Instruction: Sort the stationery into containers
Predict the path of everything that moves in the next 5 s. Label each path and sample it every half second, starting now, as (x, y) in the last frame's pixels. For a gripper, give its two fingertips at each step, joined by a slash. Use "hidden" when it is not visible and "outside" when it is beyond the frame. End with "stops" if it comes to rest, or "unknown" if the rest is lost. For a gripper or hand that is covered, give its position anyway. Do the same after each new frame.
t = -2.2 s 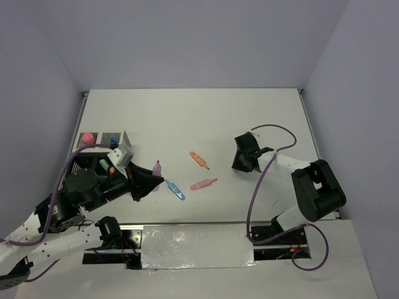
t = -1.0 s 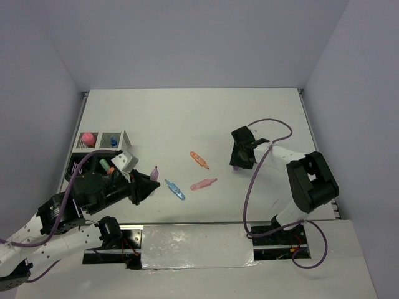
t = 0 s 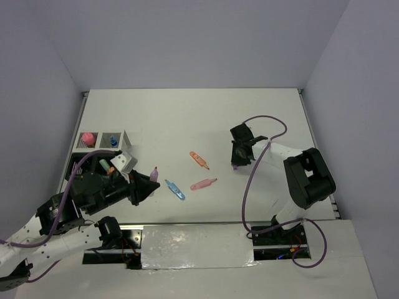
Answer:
purple highlighter: (153, 182) (174, 183) (198, 195) (206, 198) (202, 196) (201, 196) (198, 197) (198, 193) (197, 190) (196, 185) (197, 186)
purple highlighter cap: (235, 166) (229, 150) (227, 160) (211, 175) (207, 177) (201, 180) (198, 183) (199, 181) (199, 178) (198, 173) (198, 174)
robot's left gripper: (157, 180)/(160, 183) (178, 182)/(181, 185) (212, 199)/(211, 204) (214, 198)/(213, 203) (209, 196)/(209, 202) (208, 196)/(207, 201) (205, 196)/(205, 202) (204, 194)/(204, 199) (204, 190)/(205, 195) (202, 183)/(202, 189) (203, 186)/(203, 191)
robot's right gripper: (234, 164)/(236, 164) (228, 141)/(231, 141) (237, 149)/(236, 145) (209, 172)/(207, 168) (206, 174)/(203, 170) (198, 178)/(196, 174) (197, 184)/(194, 179) (198, 192)/(191, 181) (198, 190)/(193, 173) (197, 185)/(196, 171) (201, 179)/(201, 160)

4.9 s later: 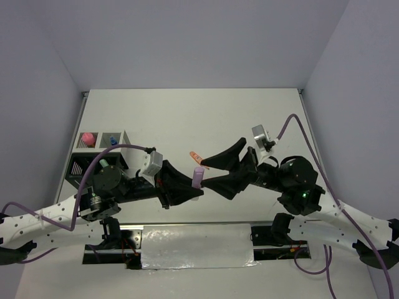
purple highlighter: (197, 186) (197, 188) (197, 190) (194, 194) (192, 196) (187, 196) (181, 195) (182, 196) (187, 193) (190, 187) (191, 181)
purple highlighter cap: (198, 174) (200, 177) (201, 180) (200, 185) (198, 187) (192, 187) (187, 187) (188, 188) (192, 185) (193, 176) (192, 168)
robot's left gripper: (203, 185)/(203, 191) (204, 188)/(205, 194) (202, 189)/(203, 194) (199, 193)/(199, 198) (196, 194)/(197, 200) (189, 194)/(190, 199) (186, 193)/(187, 199) (181, 197)/(182, 202) (193, 190)/(194, 195) (198, 181)/(199, 186) (197, 179)/(198, 184)
robot's right gripper: (201, 180)/(200, 162) (195, 175)/(195, 159) (193, 175)/(193, 171) (193, 181)/(193, 177) (189, 183)/(188, 179) (182, 184)/(181, 180) (178, 183)/(177, 180) (176, 188)/(175, 185) (183, 178)/(183, 174) (183, 177)/(187, 162) (186, 177)/(190, 162)

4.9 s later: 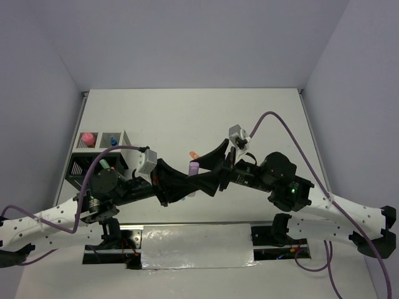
purple highlighter: (193, 182) (192, 181) (195, 183) (194, 179) (197, 179) (199, 179) (197, 180) (197, 183) (197, 183) (194, 178) (191, 174)
robot's right gripper: (185, 177)/(189, 162) (187, 176)/(191, 159) (185, 174)/(186, 169) (186, 175)/(187, 168) (189, 176)/(189, 171) (192, 174)/(192, 169) (192, 174)/(192, 169) (193, 181)/(195, 159) (195, 172)/(195, 163) (195, 175)/(195, 170) (190, 170)/(190, 166)

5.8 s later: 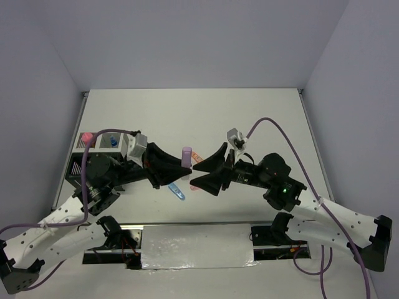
purple highlighter: (186, 166) (142, 146) (150, 150) (161, 157) (157, 160) (154, 163) (155, 162) (159, 166) (172, 181) (161, 172) (137, 152)
purple highlighter cap: (186, 154) (139, 137) (148, 140) (160, 144) (153, 148) (148, 149) (150, 149) (153, 154) (163, 171) hidden hidden
robot's left gripper: (191, 165)/(191, 169) (146, 147)/(150, 146) (104, 151)/(108, 148) (165, 158)/(167, 161) (162, 161)/(161, 165) (162, 161)/(161, 165) (163, 159)/(162, 163) (165, 147)/(166, 165) (166, 160)/(168, 179) (168, 169)/(168, 174) (137, 142)/(142, 142)
robot's right gripper: (190, 180)/(193, 166) (208, 159)/(217, 147) (202, 171)/(210, 159) (182, 170)/(188, 157) (174, 185)/(174, 168) (162, 176)/(163, 164) (154, 176)/(154, 172) (159, 181)/(159, 178) (178, 195)/(177, 192) (177, 192)/(176, 189) (196, 162)/(207, 150)

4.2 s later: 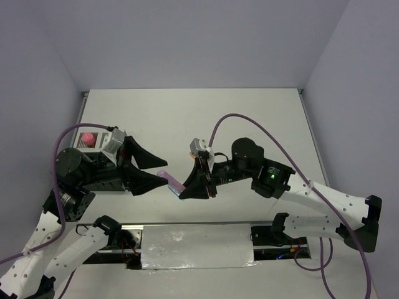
purple highlighter: (176, 186) (153, 166) (134, 149) hidden hidden hidden hidden hidden hidden hidden hidden
blue highlighter: (175, 190) (175, 190) (175, 190) (175, 190) (175, 190) (175, 190) (175, 190) (175, 190) hidden (176, 191) (185, 190)
robot's left gripper: (167, 162)/(168, 179) (166, 166)/(167, 171) (118, 147)/(123, 145) (89, 153)/(95, 149) (97, 150)/(102, 146) (96, 160)/(109, 151) (98, 153)/(118, 143) (133, 165)/(154, 161) (125, 164)/(146, 163) (124, 170)/(145, 171) (141, 172)/(159, 172)
robot's right gripper: (178, 196)/(178, 192) (176, 192)/(176, 185) (199, 162)/(211, 151) (208, 171)/(219, 158) (208, 173)/(218, 160) (209, 174)/(218, 160) (203, 174)/(214, 163) (194, 188)/(208, 179) (171, 198)/(183, 187) (172, 192)/(175, 190) (182, 190)/(187, 187)

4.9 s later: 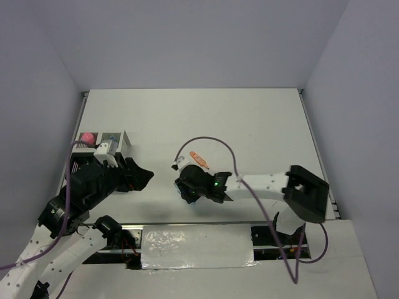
blue highlighter: (184, 194) (190, 175) (190, 175) (189, 173) (181, 170) (174, 166) (177, 165) (182, 166) (184, 166) (184, 166) (188, 159)
robot's left gripper: (134, 171)/(153, 172) (165, 158)/(177, 160) (177, 161)/(190, 162) (184, 158)/(186, 159) (178, 161)/(179, 161) (167, 151)/(169, 150) (171, 151)/(172, 151) (176, 154)/(177, 154) (179, 155)/(180, 155) (177, 153)/(182, 152) (181, 167)/(188, 157)
robot's right gripper: (183, 196)/(187, 193) (189, 179)/(193, 176) (187, 177)/(192, 174) (185, 175)/(190, 172) (181, 180)/(185, 176) (173, 193)/(184, 182) (182, 178)/(194, 169) (181, 172)/(187, 170) (182, 166)/(185, 165) (183, 166)/(184, 166) (188, 163)/(189, 163)

